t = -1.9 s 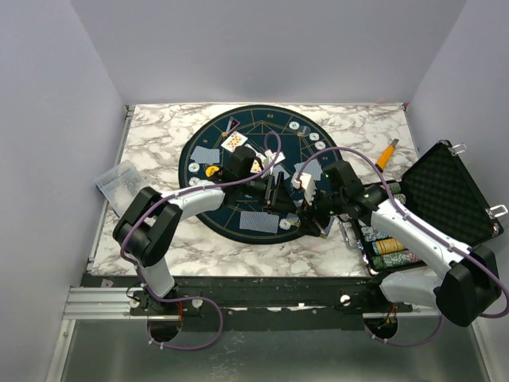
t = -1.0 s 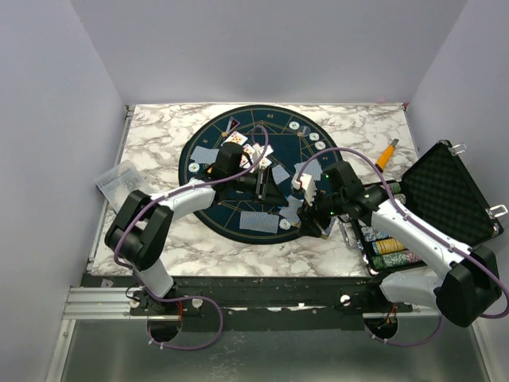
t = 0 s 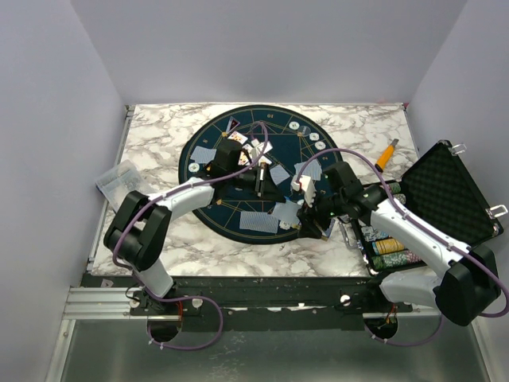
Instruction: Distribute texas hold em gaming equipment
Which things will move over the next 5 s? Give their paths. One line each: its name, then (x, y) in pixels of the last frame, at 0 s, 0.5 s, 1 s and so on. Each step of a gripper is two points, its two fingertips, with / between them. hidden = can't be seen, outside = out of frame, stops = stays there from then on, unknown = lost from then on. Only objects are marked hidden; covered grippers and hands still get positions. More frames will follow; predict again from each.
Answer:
blue-backed playing card: (285, 212) (266, 189) (272, 178) (284, 176) (290, 181) (289, 182) (286, 186) stops
left gripper: (284, 202)/(285, 200) (260, 180)/(262, 177) (265, 171)/(267, 168) (276, 170)/(279, 167) (283, 173)/(286, 169) (278, 180)/(284, 174) (274, 187)/(283, 180) (270, 189)/(282, 184) (275, 200)/(278, 196) stops

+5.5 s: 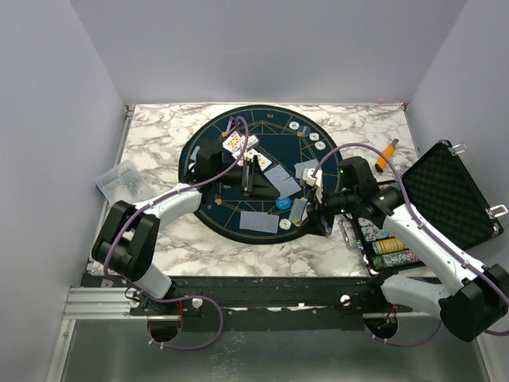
blue card deck box: (309, 216) (309, 216) (309, 216) (308, 216) (303, 215) (298, 215) (294, 213) (268, 191) (232, 187) (234, 186) (244, 188)
left gripper: (277, 198)/(280, 193) (291, 209)/(294, 204) (300, 216)/(303, 211) (300, 216)/(303, 212) (298, 216)/(301, 211) (296, 216)/(299, 211) (296, 216)/(300, 211) (260, 193)/(267, 189) (226, 189)/(234, 185) (228, 189)/(237, 184) (237, 191)/(245, 184)

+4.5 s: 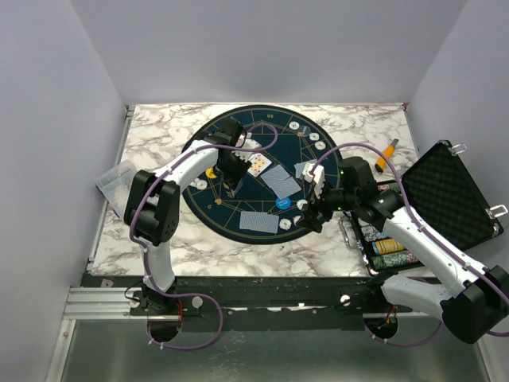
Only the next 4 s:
blue card deck box: (234, 186) (244, 188) (248, 190) (239, 190) stops
left gripper: (228, 189)/(237, 184) (238, 191)/(245, 184) (241, 193)/(247, 187) (224, 180)/(239, 186) (216, 153)/(231, 159) (217, 137)/(230, 141) (210, 140)/(224, 144) (191, 138)/(205, 141) (184, 167)/(196, 157)
right gripper: (297, 223)/(320, 232) (297, 223)/(320, 232) (297, 223)/(320, 232) (297, 223)/(320, 232) (297, 223)/(320, 232) (297, 223)/(319, 232) (297, 222)/(318, 231) (297, 211)/(313, 223) (322, 165)/(326, 177)

